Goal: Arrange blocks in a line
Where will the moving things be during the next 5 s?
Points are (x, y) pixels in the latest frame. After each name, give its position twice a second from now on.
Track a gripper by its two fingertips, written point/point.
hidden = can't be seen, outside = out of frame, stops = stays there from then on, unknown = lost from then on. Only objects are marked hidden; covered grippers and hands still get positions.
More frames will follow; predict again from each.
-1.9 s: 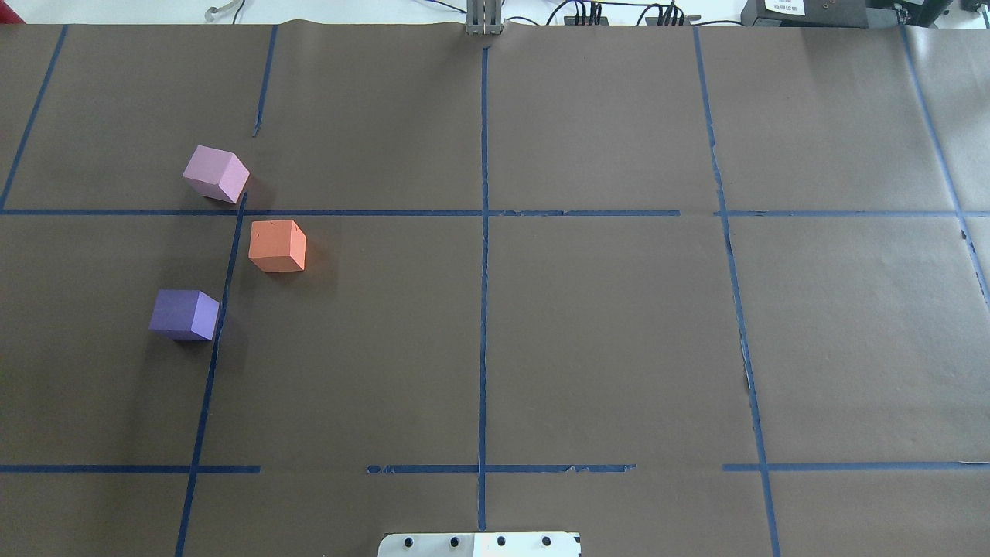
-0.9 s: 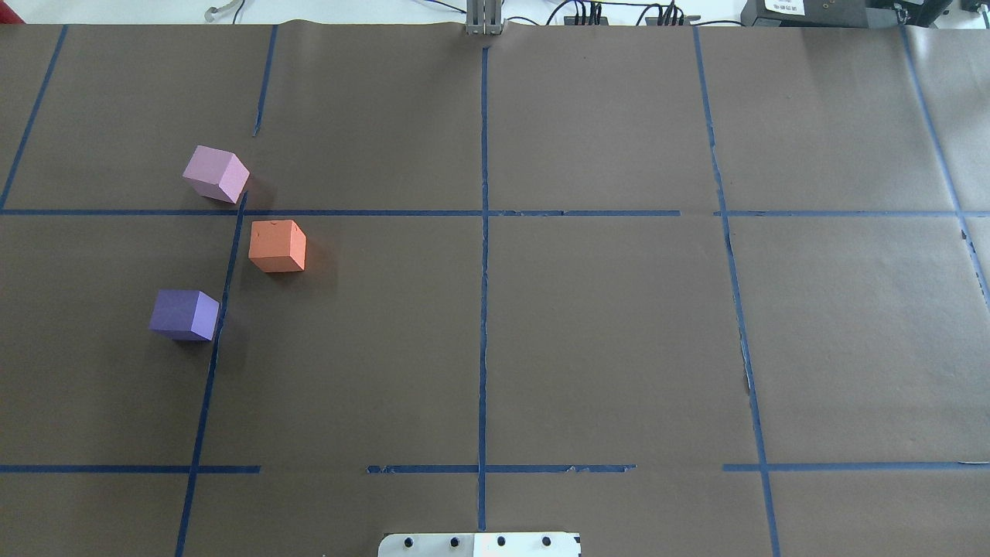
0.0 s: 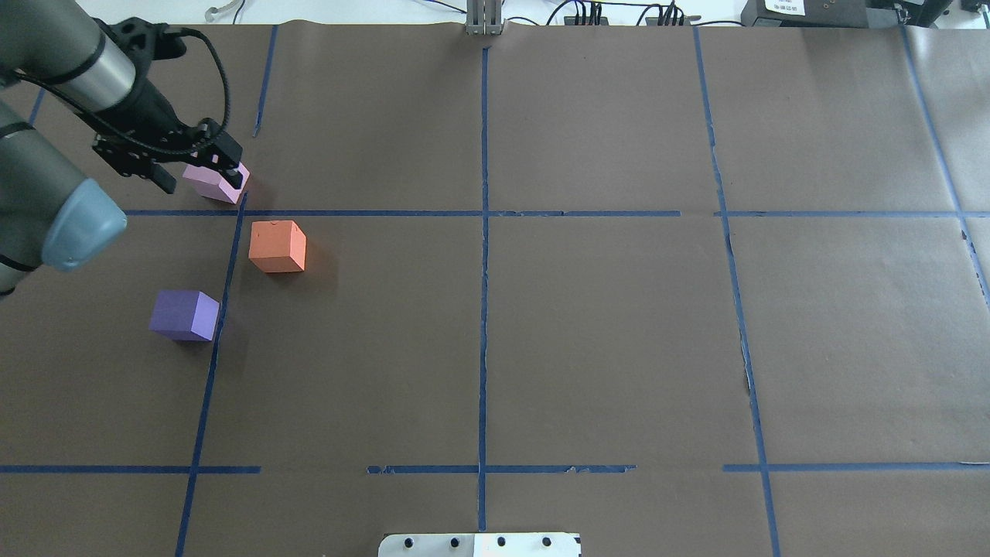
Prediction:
robot's left gripper: (173, 186)/(235, 184) (232, 221)/(289, 217) (252, 235)/(308, 231) (252, 235)/(308, 232) (250, 234)/(306, 232) (250, 234)/(305, 231) (249, 233)/(305, 231) (246, 234)/(301, 232) (243, 234)/(299, 233) (244, 241)/(299, 240) (246, 242)/(298, 241)

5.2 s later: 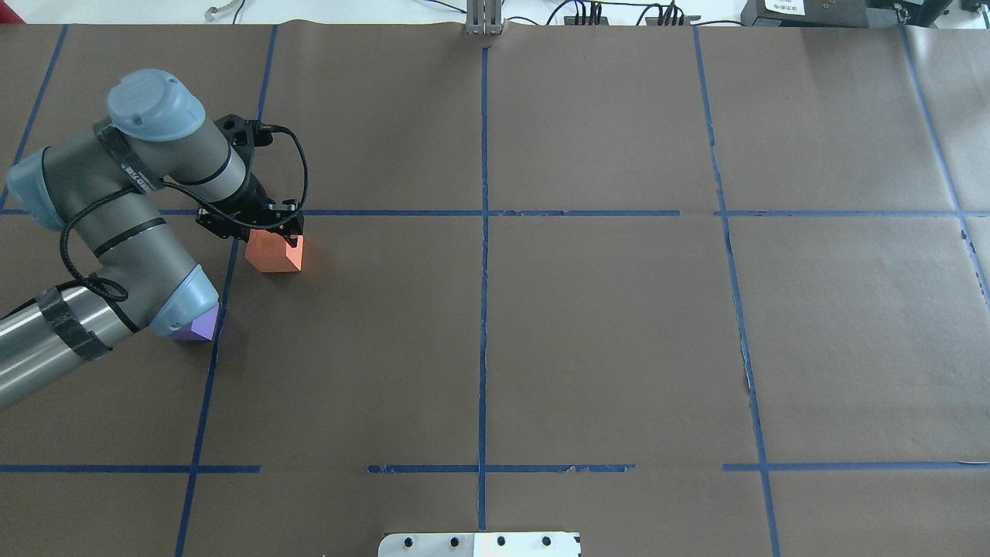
orange block: (274, 248) (260, 231) (222, 200) (153, 188) (158, 204) (181, 225) (192, 239) stops
robot's left gripper: (250, 243)/(296, 242) (253, 232)/(285, 231) (192, 183)/(231, 183) (120, 176)/(159, 180) (127, 194)/(163, 196) (169, 222)/(201, 222) (177, 235)/(209, 236) (177, 237)/(208, 238) (169, 234)/(214, 236) (163, 226)/(217, 227) (83, 171)/(146, 175)

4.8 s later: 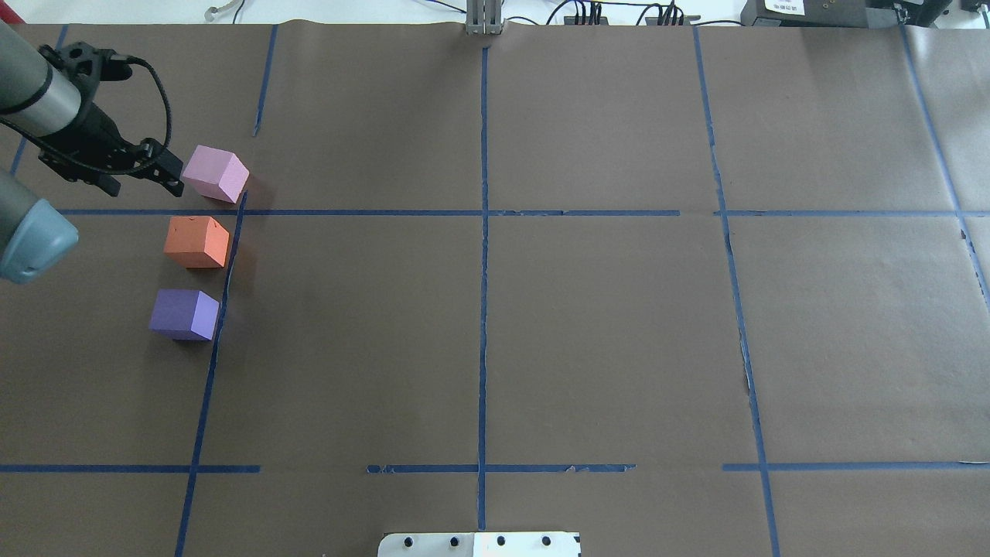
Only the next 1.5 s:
robot's left gripper: (121, 192)/(180, 194) outside/(28, 143) outside outside

